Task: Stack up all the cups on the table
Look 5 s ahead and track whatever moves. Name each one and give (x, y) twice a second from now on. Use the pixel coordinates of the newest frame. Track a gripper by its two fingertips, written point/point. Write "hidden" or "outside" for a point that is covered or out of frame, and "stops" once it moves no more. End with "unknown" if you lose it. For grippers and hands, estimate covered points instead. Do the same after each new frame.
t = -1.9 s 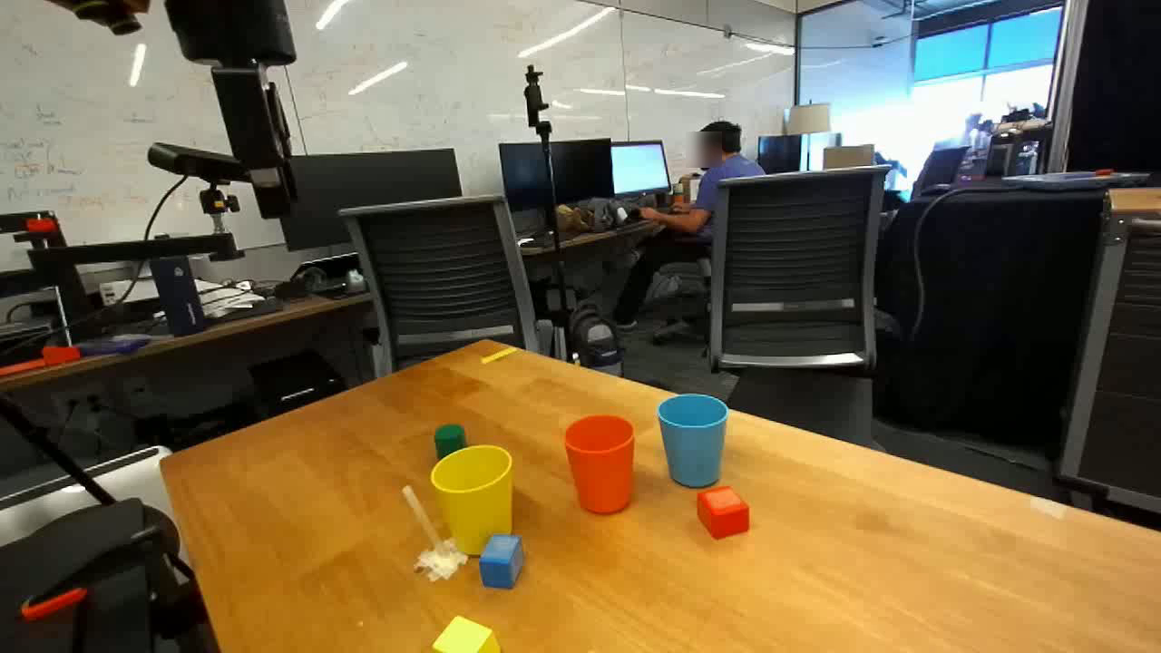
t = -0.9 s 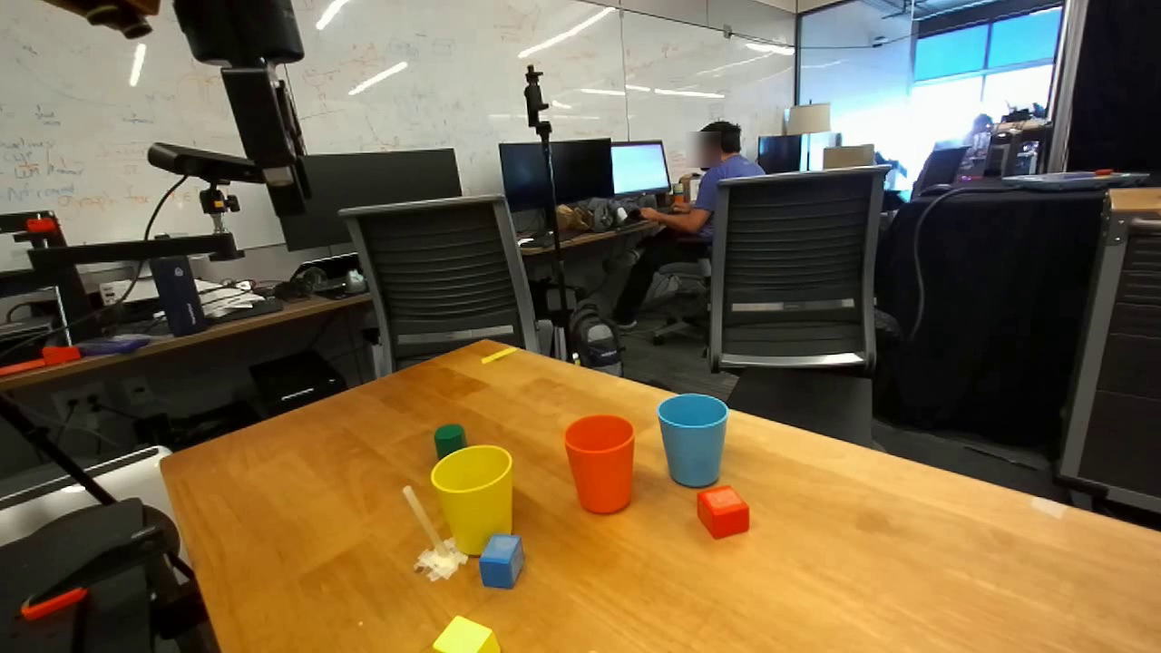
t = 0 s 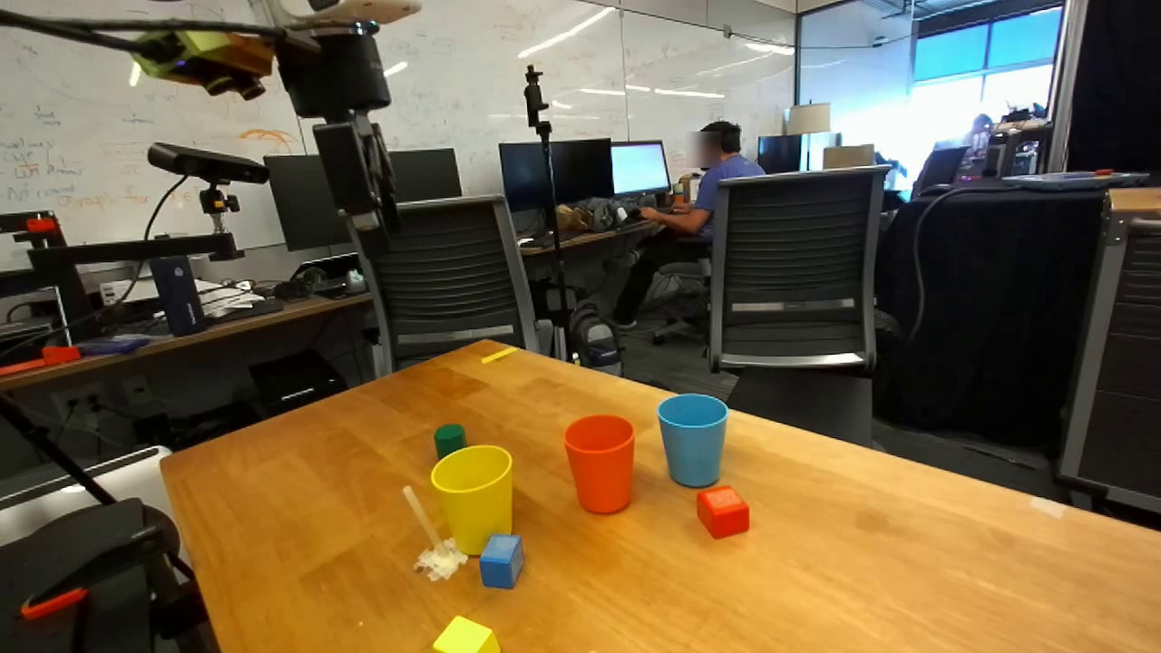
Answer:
yellow cup: (473, 499) (473, 499) (473, 499) (473, 499) (473, 499) (473, 499) (473, 499) (474, 499) (475, 497) (490, 485) (528, 432)
gripper: (383, 256)/(395, 237) (450, 304)/(453, 279) (467, 346)/(465, 316) (487, 382)/(482, 348) (481, 425)/(475, 388) (476, 447)/(471, 409) (471, 474)/(465, 434) (475, 484)/(469, 454) (482, 474)/(481, 467) (492, 466)/(492, 464) (533, 408)/(533, 405)

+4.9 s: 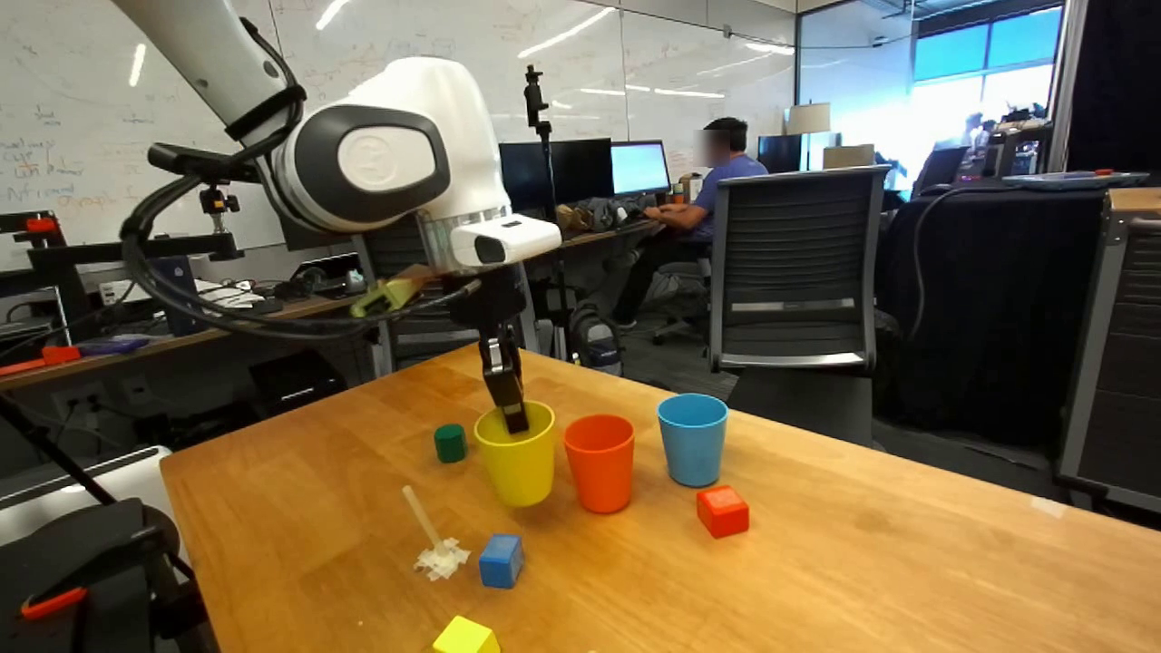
yellow cup: (517, 453) (556, 376) (566, 350) (581, 374) (587, 400) (593, 427) (597, 446) stops
gripper: (519, 431)/(519, 428) (560, 352)/(560, 350) (571, 331)/(571, 329) (584, 353)/(584, 352) (597, 374)/(597, 372) (597, 392)/(596, 379) (599, 387)/(596, 360) (596, 403)/(593, 372) (596, 420)/(593, 388) (600, 433)/(596, 401) (600, 447)/(598, 424)

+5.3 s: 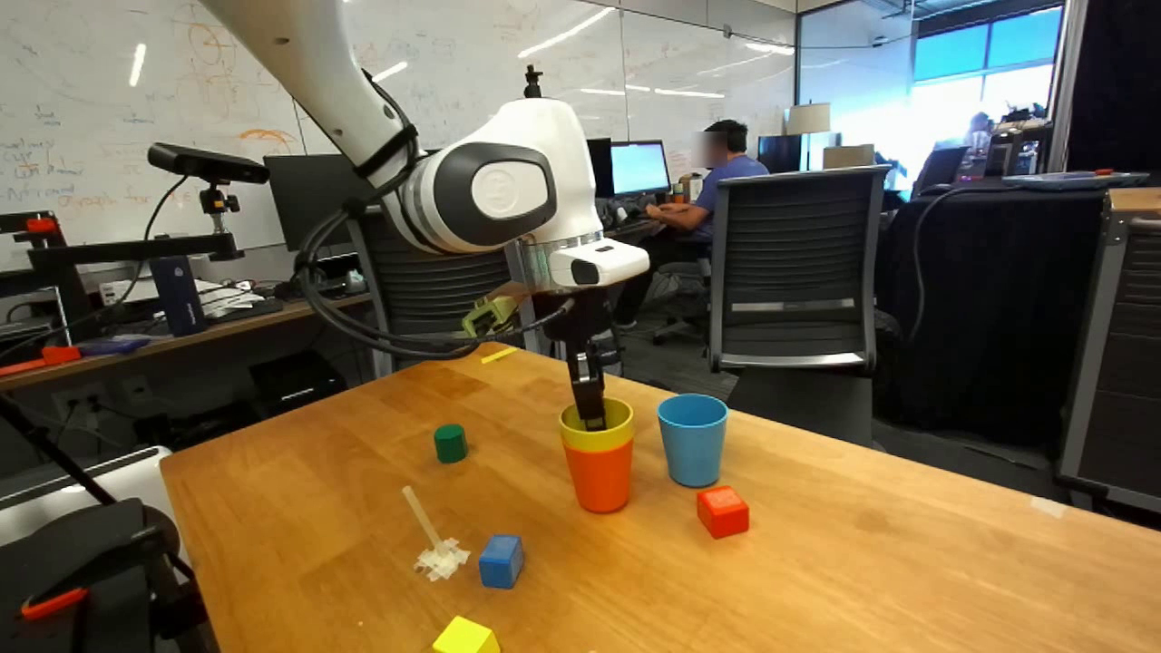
yellow cup: (597, 446) (602, 405) (607, 365) (643, 314) (680, 324) (692, 358) (693, 379) (694, 400) stops
orange cup: (600, 463) (605, 423) (609, 383) (646, 332) (684, 342) (695, 376) (695, 395) (695, 415) stops
gripper: (600, 444)/(599, 432) (606, 430)/(606, 428) (613, 369)/(613, 366) (651, 302)/(651, 299) (697, 312)/(698, 310) (701, 361)/(702, 359) (702, 369)/(703, 366) (697, 382)/(707, 364) (695, 361)/(711, 332) (678, 287)/(675, 265) (587, 294)/(569, 277)

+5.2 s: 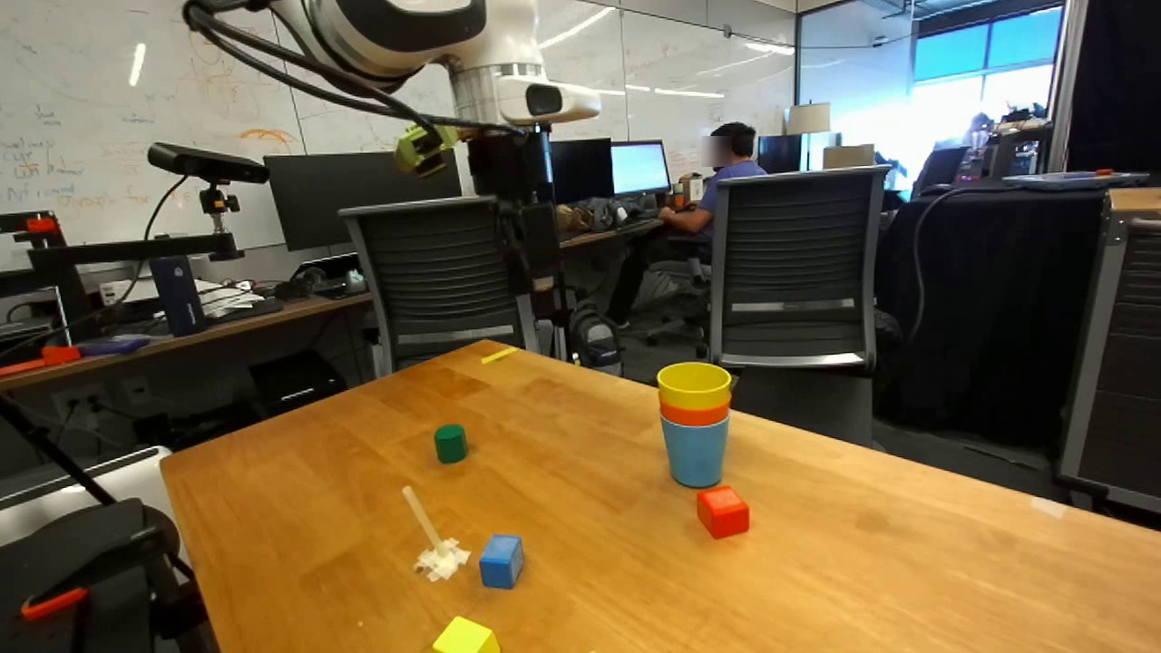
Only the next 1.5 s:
gripper: (546, 313)/(522, 297) (480, 333)/(437, 321) (471, 334)/(425, 323) unknown

